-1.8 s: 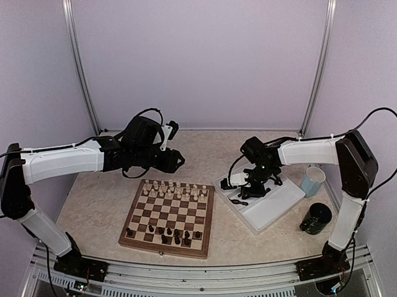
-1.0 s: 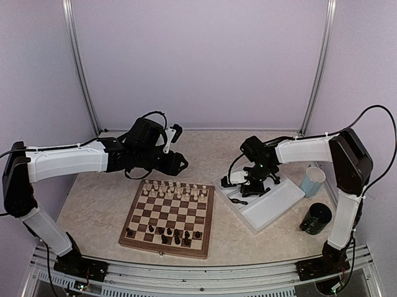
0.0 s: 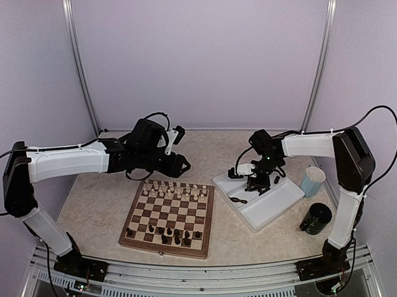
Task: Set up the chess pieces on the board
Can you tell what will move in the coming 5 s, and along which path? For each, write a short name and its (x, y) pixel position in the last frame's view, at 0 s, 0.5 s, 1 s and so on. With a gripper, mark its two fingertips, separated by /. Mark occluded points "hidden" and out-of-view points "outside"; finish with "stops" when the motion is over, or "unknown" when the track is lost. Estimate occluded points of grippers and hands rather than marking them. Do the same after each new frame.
dark chess pawn: (248, 189) (246, 190) (246, 191) (246, 192) (233, 169) (225, 157) (226, 159) hidden hidden hidden (142, 225)
robot's left gripper: (178, 162)/(190, 167) (179, 165)/(190, 169) (180, 166)/(192, 171) (180, 167)/(192, 172) (198, 154)/(209, 157) (217, 156)/(225, 157) (222, 158)/(225, 158) (200, 154)/(202, 154) (151, 199)/(154, 200) (138, 219)/(140, 219) (141, 224)/(143, 225)
robot's right gripper: (250, 190)/(250, 183) (251, 194)/(250, 188) (249, 193)/(249, 187) (248, 192)/(247, 189) (232, 167)/(233, 165) (227, 161)/(227, 159) (226, 160)/(226, 158) (242, 157)/(242, 149) (249, 163)/(250, 154) (249, 163)/(250, 155) (248, 168)/(250, 151)

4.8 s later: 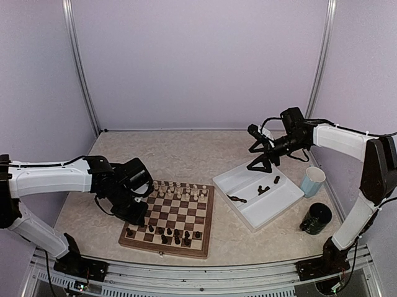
dark brown chess piece: (237, 199) (237, 199) (237, 199) (237, 199) (237, 200) (236, 201) (235, 202) (236, 202) (236, 190) (235, 172) (236, 171)
robot's left gripper: (140, 223)/(143, 224) (141, 226)/(144, 227) (138, 221)/(148, 225) (169, 145)/(180, 148) (185, 136)/(197, 138) (176, 138)/(188, 139) (177, 137)/(189, 137) (177, 139)/(189, 139) (185, 143)/(196, 143) (217, 161)/(225, 159) (227, 167)/(230, 166)
robot's right gripper: (248, 168)/(250, 151) (248, 168)/(250, 151) (248, 167)/(251, 151) (259, 160)/(262, 153) (248, 194)/(248, 188) (241, 202)/(240, 196) (237, 203)/(237, 198) (239, 204)/(239, 201) (246, 193)/(247, 192) (238, 175)/(239, 173) (236, 172)/(236, 171)

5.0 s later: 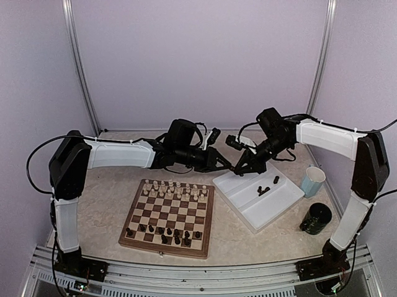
dark brown chess piece: (236, 171) hidden hidden hidden hidden hidden (197, 243) stops
tall dark chess piece: hidden hidden (247, 186) (247, 186) (247, 186) (247, 186) (248, 186) (241, 183) (231, 176) (227, 175) (226, 176)
robot's left gripper: (228, 166)/(229, 166) (210, 173)/(213, 173) (205, 221)/(207, 224) (198, 236)/(200, 240) (196, 241)/(198, 244) (194, 241)/(198, 248) (197, 235)/(202, 243) (201, 181)/(210, 185) (217, 173)/(225, 172) (222, 175)/(226, 174) (224, 173)/(227, 172)
robot's right gripper: (235, 173)/(236, 171) (244, 188)/(245, 187) (248, 187)/(248, 186) (248, 187)/(248, 186) (248, 187)/(248, 186) (248, 187)/(248, 186) (248, 188)/(249, 186) (243, 185)/(243, 183) (230, 177)/(230, 175) (228, 177)/(228, 175) (227, 179)/(227, 177)

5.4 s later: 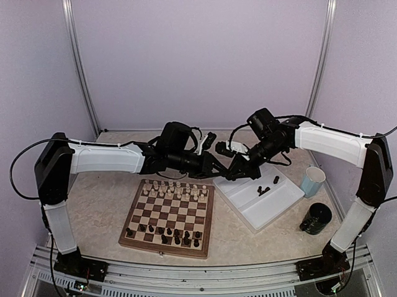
tall dark chess piece: (226, 176) (225, 170) (222, 161) (223, 152) (225, 149) (226, 147) (226, 146) (226, 144) (230, 147) stops
robot's left gripper: (224, 173)/(227, 172) (222, 167)/(224, 166) (215, 158)/(217, 157) (216, 149)/(218, 147) (218, 145)/(220, 143) (220, 145)/(222, 144) (220, 146)/(223, 144) (191, 139)/(199, 138) (170, 209)/(178, 213) (166, 232)/(172, 237) (164, 235)/(170, 240)
robot's right gripper: (227, 178)/(227, 176) (226, 174)/(226, 169) (236, 150)/(237, 144) (235, 151)/(233, 155) (234, 148)/(232, 152) (233, 148)/(232, 151) (232, 149)/(232, 150) (232, 146)/(231, 146) (237, 146)/(237, 146) stops

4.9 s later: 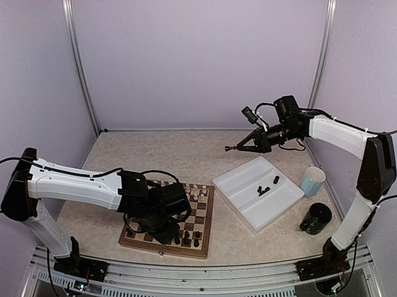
tall dark chess piece: (231, 148) (231, 148) (230, 149) (229, 150) (228, 151) (227, 153) (226, 154) (219, 161) (197, 184) hidden hidden
dark chess bishop: hidden (164, 239) hidden hidden hidden hidden hidden hidden (146, 236) hidden hidden
robot's left gripper: (164, 234)/(171, 239) (166, 228)/(173, 233) (161, 231)/(168, 236) (161, 233)/(166, 237) (150, 235)/(153, 237) (146, 234)/(149, 236) (146, 233)/(149, 235) (145, 230)/(152, 236) (132, 186)/(146, 189) (101, 154)/(116, 152) (97, 157)/(112, 155)
robot's right gripper: (238, 148)/(238, 147) (237, 149)/(237, 148) (236, 149)/(237, 149) (236, 150)/(236, 149) (235, 151)/(235, 150) (234, 152)/(235, 151) (232, 154)/(233, 153) (230, 157)/(230, 156) (203, 178)/(203, 176) (189, 222)/(188, 219) (165, 208)/(164, 205)

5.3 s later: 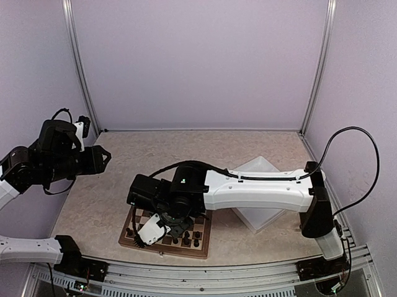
robot's left gripper: (96, 157)/(110, 156) (93, 160)/(106, 158) (93, 160)/(107, 158) (95, 160)/(108, 159) (101, 161)/(115, 160) (124, 181)/(133, 182) (164, 234)/(173, 241) (168, 232)/(175, 237) (166, 229)/(171, 232) (166, 232)/(170, 234) (166, 232)/(168, 234)
robot's right gripper: (167, 223)/(165, 221) (169, 235)/(166, 232) (168, 235)/(166, 233) (169, 237)/(165, 232) (172, 238)/(164, 230) (181, 199)/(177, 190) (231, 131)/(231, 126) (236, 156)/(236, 149) stops

